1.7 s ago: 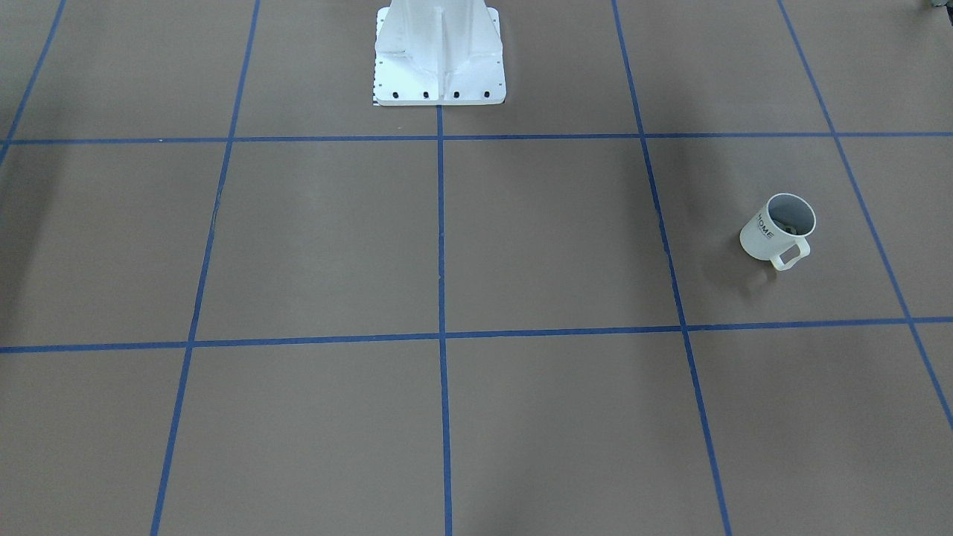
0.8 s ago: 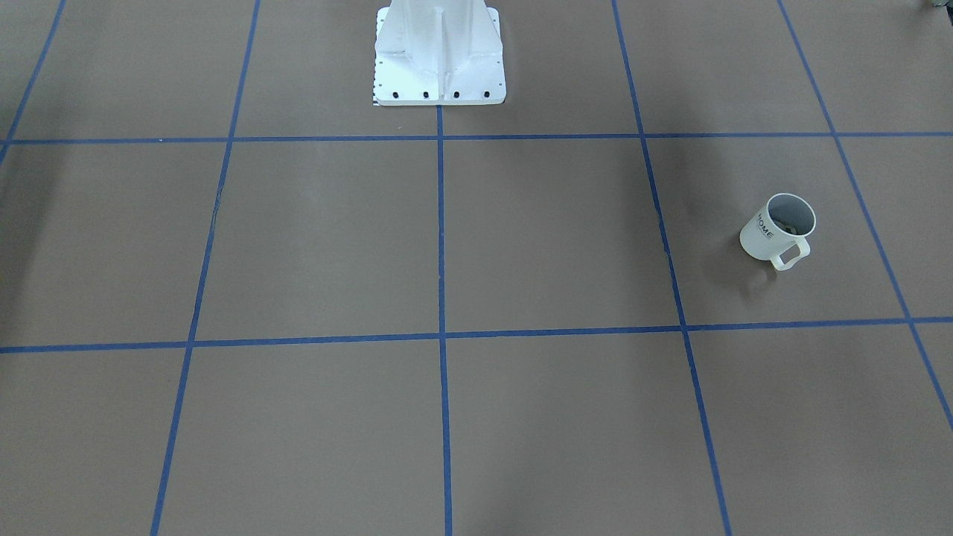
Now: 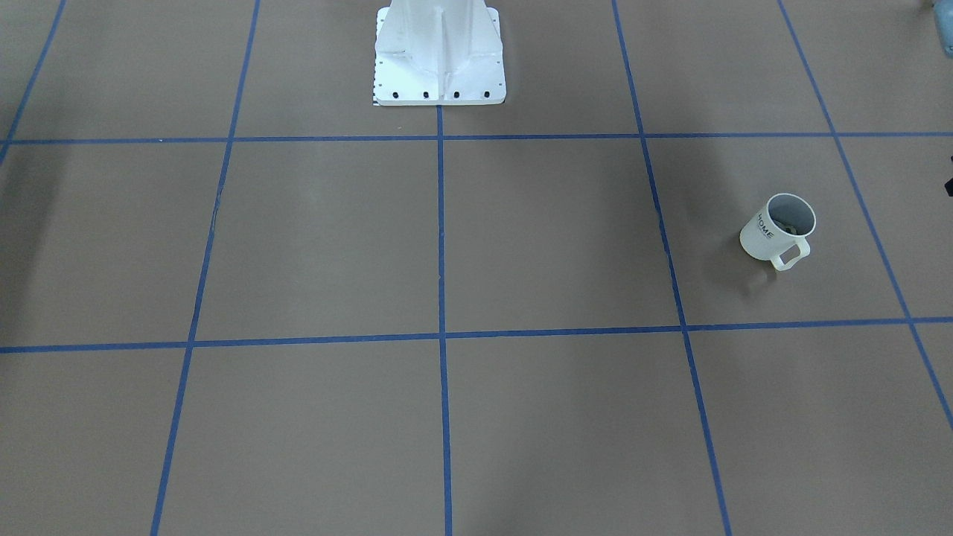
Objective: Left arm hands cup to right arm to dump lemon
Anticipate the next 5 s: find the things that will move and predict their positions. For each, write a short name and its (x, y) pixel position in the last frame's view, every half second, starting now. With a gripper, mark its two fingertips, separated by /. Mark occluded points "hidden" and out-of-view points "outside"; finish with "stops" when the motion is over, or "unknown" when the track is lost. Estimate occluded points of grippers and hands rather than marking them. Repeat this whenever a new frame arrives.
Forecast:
white mug: (779, 231) (779, 231) (779, 231) (779, 231) (779, 231) (750, 258) (714, 294) (677, 330) (637, 357) (585, 351) (526, 322)
yellow-green lemon: (779, 231) (779, 231) (779, 231) (779, 231) (779, 231) (750, 258) (713, 294) (676, 330) (637, 356) (587, 350) (528, 322)
robot's left gripper: outside/(920, 196) (899, 206)/(849, 208) (861, 220)/(815, 226) (839, 223)/(793, 227) (813, 225)/(791, 227) (783, 223)/(781, 223) (760, 245)/(758, 245) (710, 295)/(708, 296) (667, 345)/(665, 347) (599, 328)/(597, 330) (535, 296)/(533, 297)
robot's right gripper: outside outside outside outside outside outside outside (192, 287)/(119, 317) (371, 248)/(311, 285) (439, 217)/(382, 254) (466, 215)/(412, 251)

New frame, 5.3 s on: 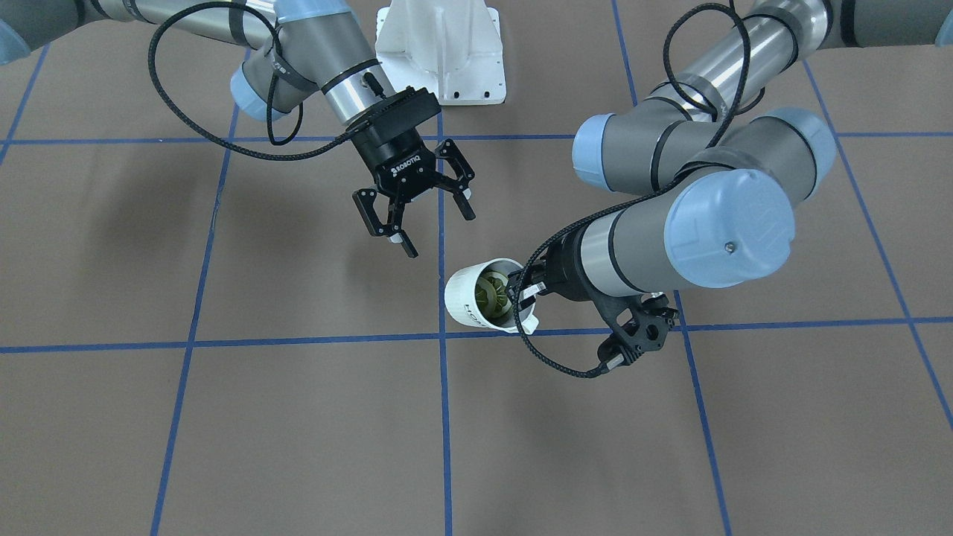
white mug: (488, 296) (472, 278) (455, 259) (448, 251) (443, 246) (439, 244) (434, 242) (366, 249) (239, 264) (113, 280) hidden
yellow-green lemon: (491, 296) (474, 278) (456, 259) (448, 251) (443, 246) (438, 244) (433, 243) (365, 250) (240, 265) (116, 280) hidden
robot's left gripper: (518, 280)/(516, 282) (499, 259)/(497, 260) (484, 244)/(482, 245) (476, 234)/(473, 236) (471, 226)/(469, 227) (468, 223)/(466, 224) (478, 217)/(455, 227) (513, 219)/(460, 245) (560, 249)/(508, 280) (585, 275)/(536, 310) (596, 286)/(549, 322)
robot's right gripper: (470, 220)/(417, 255) (468, 225)/(415, 260) (468, 227)/(414, 261) (465, 231)/(411, 264) (464, 234)/(409, 266) (464, 234)/(411, 266) (463, 236)/(413, 266) (447, 240)/(398, 269) (349, 270)/(291, 292) (165, 285)/(91, 299) (45, 235)/outside

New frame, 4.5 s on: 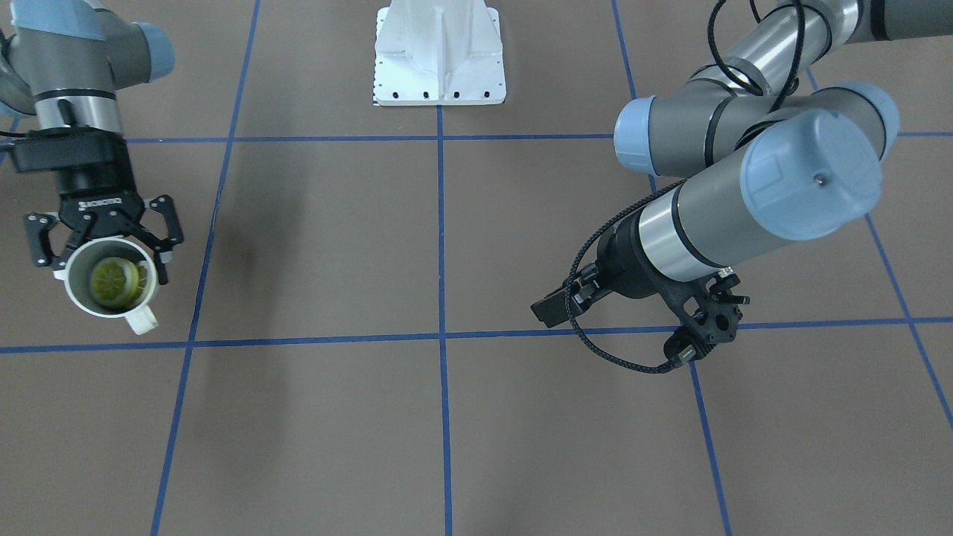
robot's left gripper: (585, 275)/(537, 310) (596, 286)/(549, 322) (595, 287)/(547, 323) (590, 286)/(541, 320) (588, 285)/(539, 319) (585, 289)/(535, 323) (582, 294)/(530, 328) (583, 300)/(529, 333) (584, 304)/(529, 335) (579, 303)/(524, 334) (577, 305)/(520, 336)
robot's right gripper: (163, 284)/(89, 298) (44, 234)/outside outside outside outside outside outside outside outside outside outside

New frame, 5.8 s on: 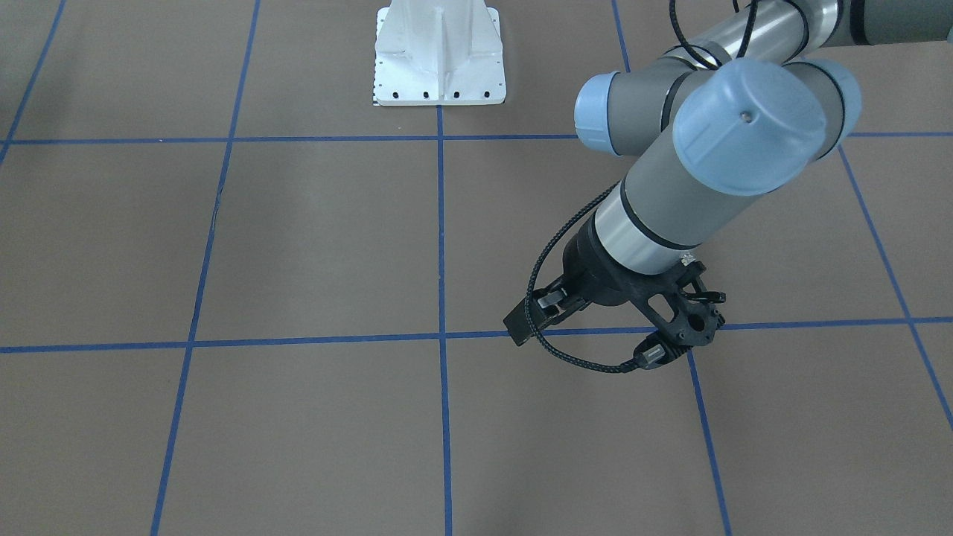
robot's right gripper: outside outside outside outside outside outside outside outside outside (146, 316)/(63, 323) (325, 266)/(260, 271)

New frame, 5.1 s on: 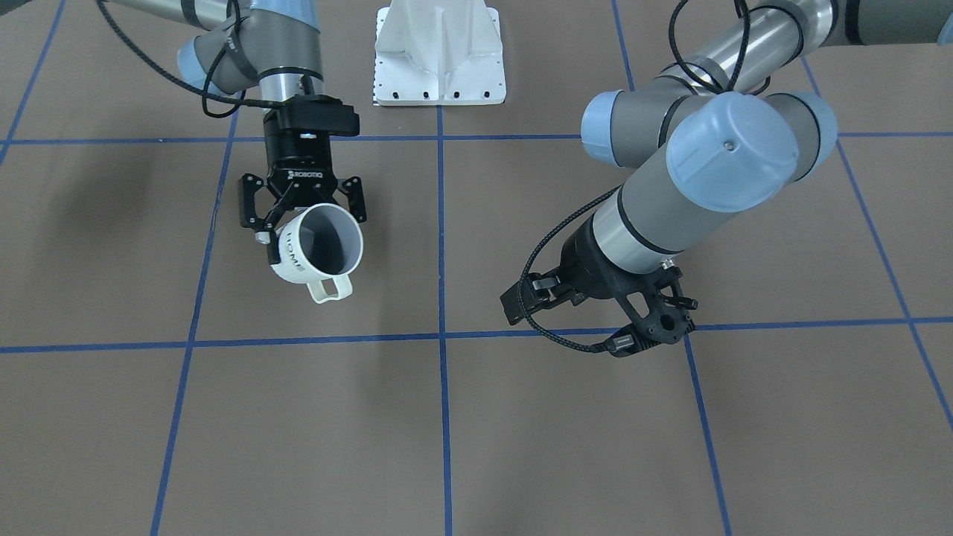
white mug: (319, 249) (334, 243) (349, 237) (365, 231) (366, 231) (366, 231) (366, 231) (366, 231) (368, 234) (371, 239) (387, 254)
robot's left gripper: (570, 301)/(512, 318) (545, 271)/(487, 280) (510, 247)/(452, 247) (464, 223)/(407, 218) (440, 219)/(387, 212) (424, 222)/(385, 218) (412, 223)/(385, 220) (408, 225)/(390, 223) (400, 225)/(398, 224) (403, 226)/(401, 226) (426, 253)/(424, 253)
robot's right gripper: (340, 261)/(276, 265) (387, 242)/(326, 247) stops

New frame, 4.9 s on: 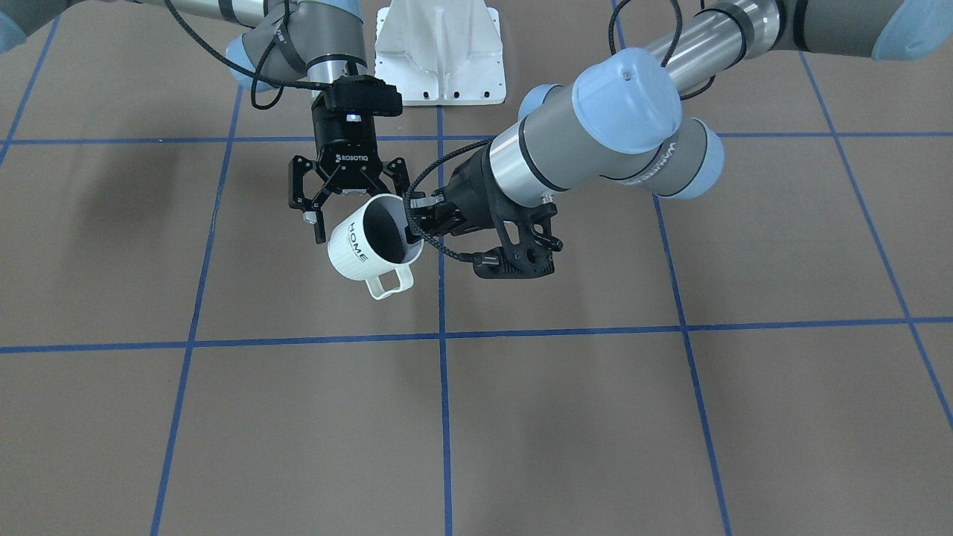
white mug: (374, 243) (466, 318) (569, 377) (696, 397) (822, 417) (839, 369) (826, 302) (806, 260) (788, 247) (780, 240) (780, 238)
robot's left gripper: (421, 247)/(419, 247) (488, 309)/(486, 309) (596, 364)/(594, 365) (735, 423)/(733, 424) (864, 429)/(861, 429) (900, 345)/(898, 345) (885, 276)/(883, 276) (838, 251)/(836, 251) (825, 233)/(823, 233) (812, 225)/(802, 225) (845, 202)/(795, 199)
robot's right gripper: (391, 238)/(325, 243) (390, 238)/(322, 244) (348, 280)/(276, 288) (237, 334)/(154, 352) (113, 325)/(24, 344) (56, 309)/outside (9, 285)/outside outside outside outside outside

